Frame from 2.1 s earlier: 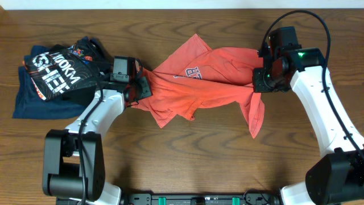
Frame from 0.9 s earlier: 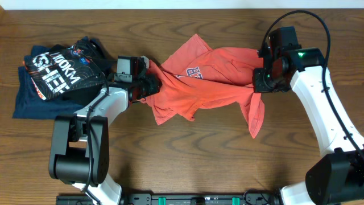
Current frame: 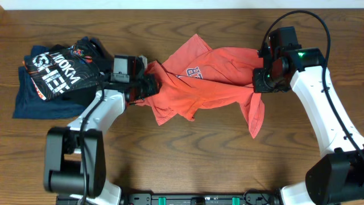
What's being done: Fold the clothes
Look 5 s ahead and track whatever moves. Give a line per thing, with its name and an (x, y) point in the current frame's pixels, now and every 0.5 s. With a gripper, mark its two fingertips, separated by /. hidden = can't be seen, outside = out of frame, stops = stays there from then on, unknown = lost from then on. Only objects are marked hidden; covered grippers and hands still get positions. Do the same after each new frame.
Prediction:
robot's left gripper: (153, 84)/(161, 82) (148, 85)/(156, 83) (147, 83)/(155, 80) (146, 85)/(154, 83) (155, 84)/(163, 83) (152, 86)/(160, 84) (154, 84)/(160, 83) (157, 83)/(161, 82) (160, 83)/(160, 83) (154, 86)/(154, 86) (153, 92)/(155, 91)
robot's right gripper: (259, 86)/(259, 86) (259, 86)/(259, 86) (259, 87)/(259, 87) (259, 87)/(259, 87) (259, 87)/(259, 87) (259, 87)/(259, 87) (259, 88)/(259, 88) (259, 88)/(259, 88) (261, 90)/(261, 90) (265, 92)/(265, 92) (265, 92)/(265, 92)

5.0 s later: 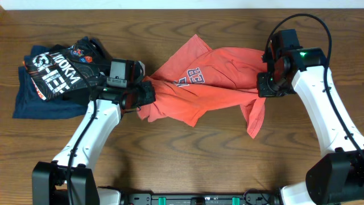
red soccer t-shirt: (206, 83) (206, 83) (207, 81) (202, 83) (202, 83) (202, 83) (202, 83) (200, 80) (192, 78) (188, 83) (191, 93)
robot's left gripper: (153, 92)/(155, 91) (156, 93)/(157, 93) (133, 80)/(134, 80) (120, 82)/(120, 82) (119, 83)/(119, 83) (119, 83)/(119, 83) (119, 83)/(119, 83) (123, 82)/(123, 82) (93, 68)/(94, 68) (84, 56)/(85, 56) (90, 65)/(91, 64)
robot's right gripper: (265, 92)/(265, 92) (266, 93)/(266, 93) (266, 83)/(273, 83) (252, 111)/(260, 110) (245, 132)/(253, 131) (250, 132)/(256, 132) (254, 129)/(254, 129) (258, 120)/(258, 120) (317, 92)/(317, 92) (342, 82)/(342, 82) (323, 108)/(324, 108)

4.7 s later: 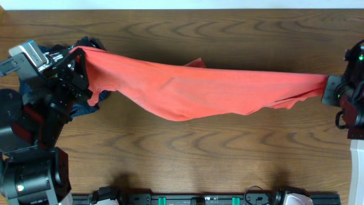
red soccer t-shirt: (189, 87) (192, 96) (195, 104) (195, 104) (195, 104) (196, 104) (196, 104) (196, 104) (196, 104) (200, 105) (202, 105)
robot's left gripper: (83, 55)/(83, 55) (93, 63)/(93, 63) (123, 62)/(124, 62) (127, 61)/(127, 60) stops
robot's right gripper: (342, 85)/(342, 85) (310, 106)/(311, 106) (289, 103)/(294, 103) (289, 98)/(296, 99) (285, 88)/(295, 88) (288, 91)/(302, 88) (279, 91)/(293, 89) (281, 95)/(292, 94) (282, 99)/(295, 97) (290, 102)/(294, 102) (297, 98)/(299, 98)

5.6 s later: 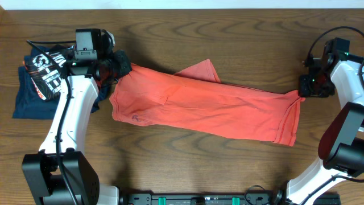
red soccer t-shirt: (204, 105) (204, 105) (204, 105) (204, 105) (207, 91) (214, 82) (221, 84) (222, 81) (224, 48) (227, 33) (224, 24)
robot's left gripper: (127, 63)/(128, 62) (127, 63)/(128, 62) (127, 63)/(128, 62) (127, 62)/(128, 62) (119, 53)/(119, 53) (92, 42)/(92, 42) (97, 57)/(98, 57) (116, 31)/(117, 30) outside outside outside
robot's right gripper: (299, 93)/(309, 94) (295, 94)/(306, 95) (296, 95)/(300, 95) (298, 97)/(298, 97) (331, 60)/(331, 60) outside outside (352, 42)/(352, 42) outside outside outside

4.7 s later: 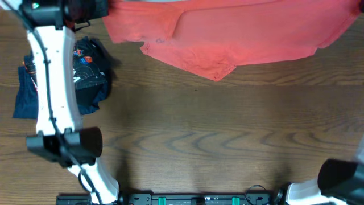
red soccer t-shirt: (229, 27) (222, 29) (223, 60) (222, 17) (217, 31) (227, 73) (227, 94) stops
robot's left gripper: outside outside outside outside (110, 27)/(111, 27) (125, 93)/(125, 92) (130, 137)/(131, 137) (130, 137)/(131, 137) (132, 130)/(132, 130) stops
robot's right gripper: outside outside outside outside outside (353, 103)/(353, 103) (327, 136)/(327, 136) (335, 133)/(335, 133) (323, 136)/(325, 138) (319, 131)/(333, 141) (312, 134)/(325, 144)

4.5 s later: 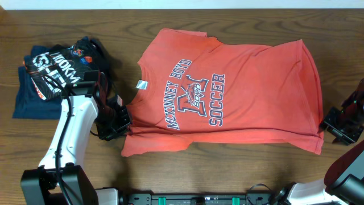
red soccer t-shirt: (226, 95) (226, 95) (226, 96) (227, 98) (228, 99) (229, 99) (229, 99) (229, 99) (230, 99) (232, 99) (234, 99)
robot's right gripper: (319, 131)/(333, 141) (312, 134)/(325, 144) (314, 141)/(314, 141) (314, 150)/(314, 150) (318, 150)/(319, 151) (327, 93)/(339, 105) (299, 77)/(309, 84) (299, 74)/(306, 78) (300, 73)/(306, 76) (302, 77)/(302, 77) (333, 83)/(335, 84)

